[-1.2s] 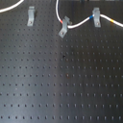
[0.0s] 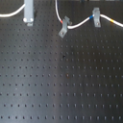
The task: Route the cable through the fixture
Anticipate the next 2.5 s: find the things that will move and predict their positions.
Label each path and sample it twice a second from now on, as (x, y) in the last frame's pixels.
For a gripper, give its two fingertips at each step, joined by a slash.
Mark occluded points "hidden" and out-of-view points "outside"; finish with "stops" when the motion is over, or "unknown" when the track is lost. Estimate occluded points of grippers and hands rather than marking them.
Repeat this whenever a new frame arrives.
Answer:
white cable with colored bands: (60, 20) (59, 20) (60, 22) (60, 22) (61, 23) (61, 23)
robot gripper: outside outside (28, 7)/(28, 5) (26, 6)/(26, 4) (25, 7)/(25, 6) (24, 11)/(24, 9)

